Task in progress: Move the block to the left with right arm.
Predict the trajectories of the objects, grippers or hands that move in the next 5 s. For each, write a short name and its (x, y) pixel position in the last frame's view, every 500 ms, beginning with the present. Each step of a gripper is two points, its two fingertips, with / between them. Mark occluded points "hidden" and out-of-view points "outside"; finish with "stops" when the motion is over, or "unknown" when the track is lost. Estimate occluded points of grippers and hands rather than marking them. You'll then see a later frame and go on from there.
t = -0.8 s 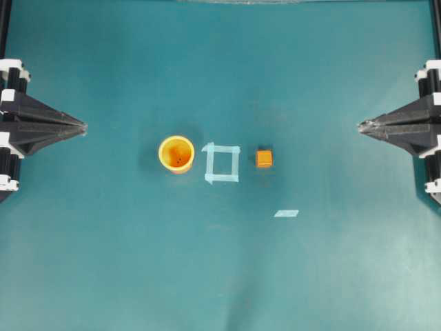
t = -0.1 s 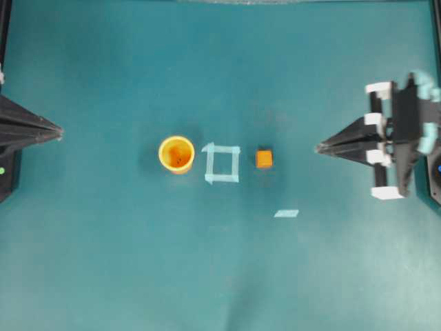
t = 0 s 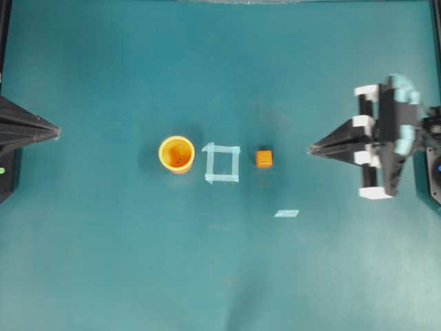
orange block: (264, 159) (264, 159) hidden hidden hidden hidden (202, 124) (156, 124) (96, 125) (86, 130) (83, 123)
left gripper: (60, 130)/(60, 134) (60, 130)/(60, 134) (60, 130)/(60, 134) (60, 130)/(60, 134) (58, 130)/(58, 135) (55, 132)/(55, 137) (51, 134)/(51, 139) (37, 132)/(37, 138) (22, 130)/(22, 135) stops
right gripper: (308, 148)/(308, 152) (274, 150)/(274, 154) (270, 147)/(270, 161) (266, 144)/(266, 168) (255, 138)/(255, 167) (233, 127)/(233, 154) (212, 116)/(211, 141) (158, 111)/(157, 136) (98, 112)/(96, 137) (88, 117)/(85, 141) (86, 112)/(82, 134)

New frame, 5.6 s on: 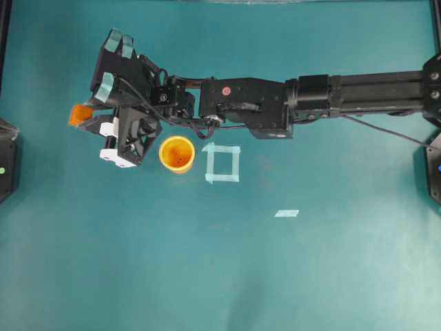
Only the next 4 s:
orange block: (81, 115) (81, 125) (82, 134) (82, 142) stops
right gripper: (85, 105)/(78, 126) (85, 114)/(78, 136) (86, 124)/(79, 145) (86, 131)/(79, 152) stops

